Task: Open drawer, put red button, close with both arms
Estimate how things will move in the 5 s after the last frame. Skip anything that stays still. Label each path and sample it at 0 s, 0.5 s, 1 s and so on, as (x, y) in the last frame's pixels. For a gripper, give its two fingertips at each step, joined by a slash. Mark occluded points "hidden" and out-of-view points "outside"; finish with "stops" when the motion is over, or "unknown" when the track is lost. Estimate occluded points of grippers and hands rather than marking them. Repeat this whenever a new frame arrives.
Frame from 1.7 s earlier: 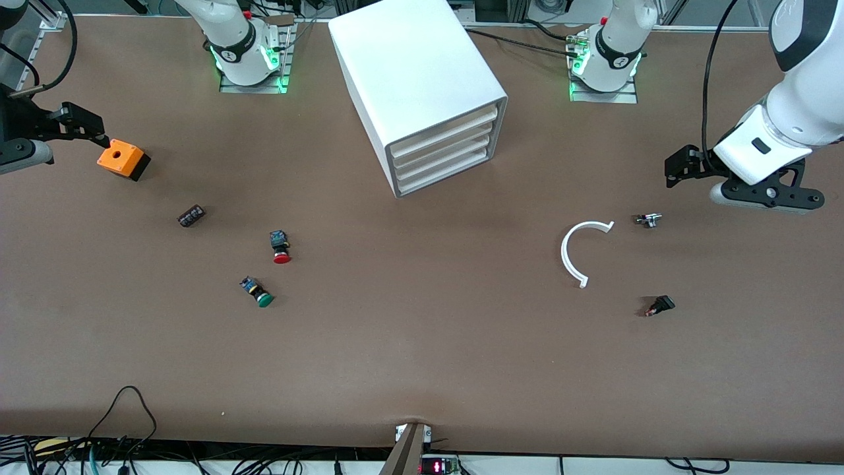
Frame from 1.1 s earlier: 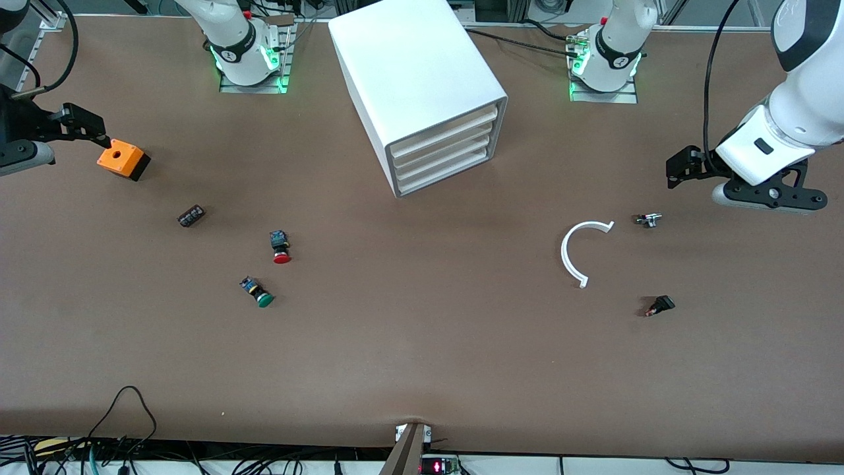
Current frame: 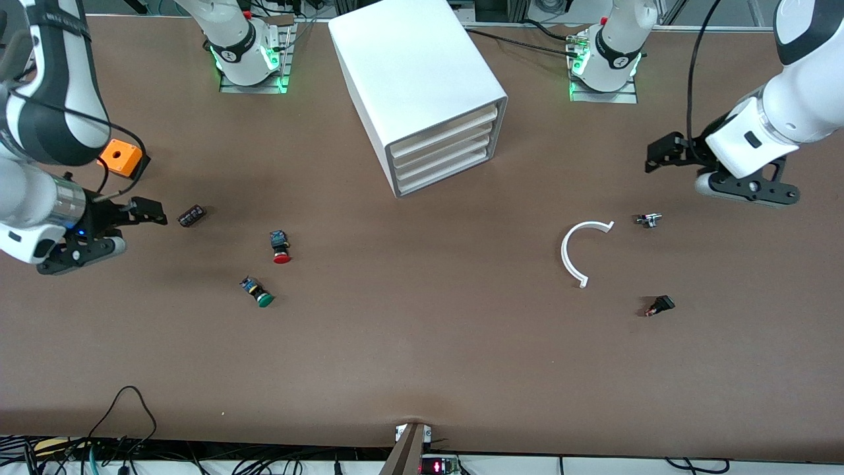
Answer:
white cabinet drawer: (421, 88) (421, 88) (421, 88) (421, 88) (421, 88) (421, 88) (421, 88) (421, 88) (421, 88) (421, 88) (429, 106)
robot's left gripper: (646, 167)/(693, 176) (564, 148)/(601, 164) (513, 151)/(535, 169) (484, 167)/(500, 188) (465, 160)/(475, 183) (462, 152)/(471, 176) (454, 144)/(464, 169) (448, 138)/(457, 162) (446, 140)/(452, 157) (444, 139)/(447, 150) (448, 145)/(450, 149)
robot's right gripper: (122, 235)/(163, 221) (149, 254)/(188, 240) (179, 277)/(213, 262) (216, 290)/(247, 268) (228, 298)/(257, 273) (230, 300)/(257, 275) (233, 298)/(260, 274) (233, 295)/(260, 272) (242, 279)/(274, 263) (259, 267)/(292, 253) (261, 251)/(293, 238)

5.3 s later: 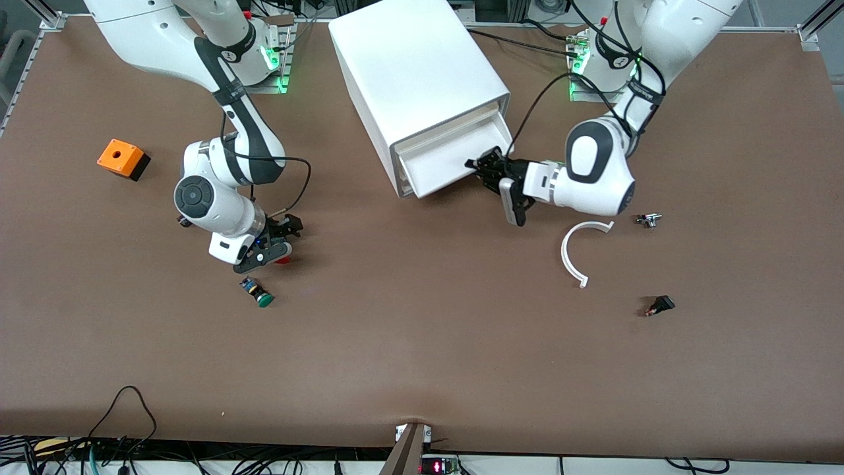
red push button: (280, 247) (280, 247) (280, 247) (281, 250) (318, 244) (363, 236) (408, 227) (431, 206) (443, 196) (453, 194) (460, 191)
white cabinet drawer: (437, 123) (442, 136) (447, 147) stops
robot's left gripper: (465, 163)/(466, 167) (469, 177)/(470, 181) (478, 188)/(479, 192) (489, 180)/(494, 205) (527, 156)/(538, 188) (575, 140)/(595, 174) (635, 170)/(676, 197) (656, 198)/(705, 215) (683, 210)/(735, 212) (699, 197)/(751, 198) (705, 188)/(757, 187)
robot's right gripper: (263, 248)/(295, 235) (264, 243)/(295, 230) (271, 240)/(289, 233) (273, 244)/(286, 237) (266, 268)/(281, 260) (274, 279)/(287, 264) (384, 241)/(388, 224) (416, 220)/(414, 203) (431, 211)/(426, 195) (441, 211)/(434, 196) (452, 201)/(443, 188)

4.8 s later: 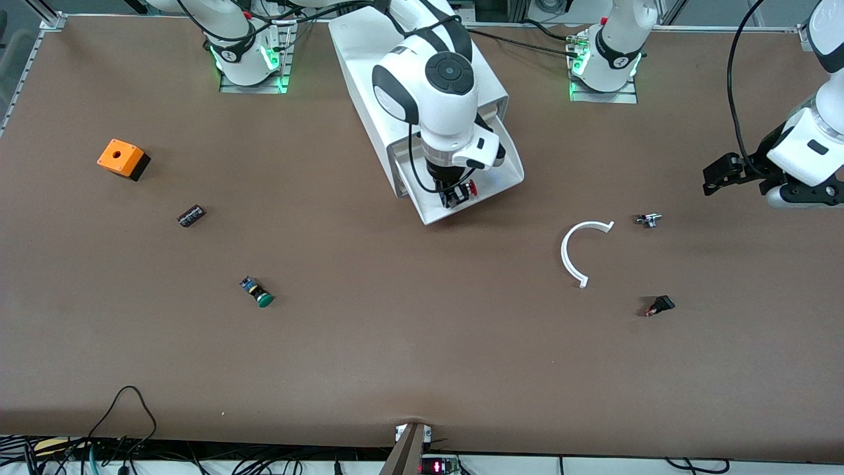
red push button: (459, 193) (462, 188) (464, 183) (467, 178) (467, 178) (467, 178) (467, 178) (467, 178) (467, 178) (467, 178) (464, 171)
robot's left gripper: (706, 190)/(758, 190) (703, 186)/(755, 186) (701, 184)/(752, 182) (696, 182)/(747, 181) (694, 182)/(745, 180) (684, 174)/(735, 173) (657, 186)/(704, 181) (566, 223)/(607, 213) (478, 223)/(513, 209) (469, 222)/(503, 209) (461, 208)/(495, 196)
robot's right gripper: (449, 205)/(440, 192) (455, 199)/(445, 186) (459, 191)/(450, 179) (459, 192)/(448, 176) (460, 199)/(445, 167) (435, 219)/(430, 184) (367, 257)/(390, 222) (295, 265)/(337, 247) (202, 268)/(250, 264) (132, 258)/(177, 257) (60, 231)/(112, 216)

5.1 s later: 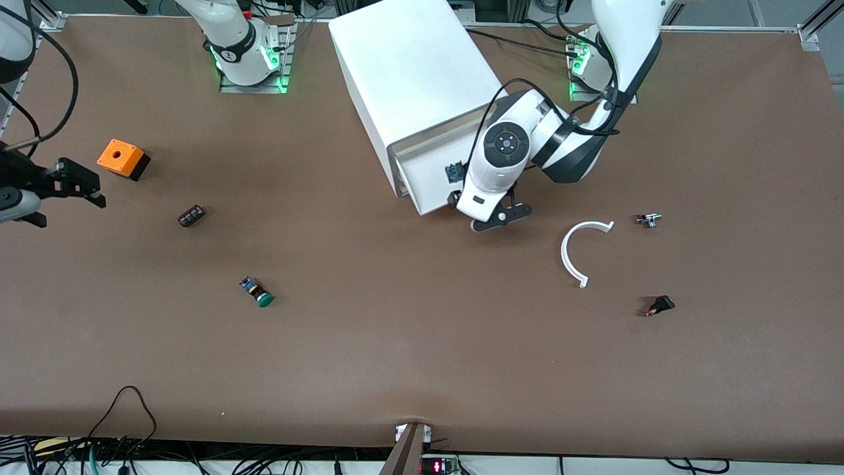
red push button: (463, 169) (452, 152) (447, 141) (446, 139) hidden hidden hidden hidden hidden hidden hidden
white cabinet drawer: (443, 140) (433, 121) (428, 109) (427, 106) (424, 97) (422, 91) stops
robot's left gripper: (460, 204)/(494, 193) (448, 187)/(482, 176) (442, 170)/(474, 158) (441, 167)/(473, 155) (438, 164)/(471, 153) (435, 160)/(468, 149) (450, 171)/(487, 163) (505, 198)/(547, 195) (585, 201)/(634, 204) (660, 184)/(712, 190) (666, 170)/(719, 176)
robot's right gripper: (48, 223)/(103, 205) (53, 211)/(105, 194) (52, 205)/(105, 190) (43, 203)/(96, 189) (53, 202)/(104, 188) (60, 204)/(111, 190) (55, 189)/(105, 176) stops

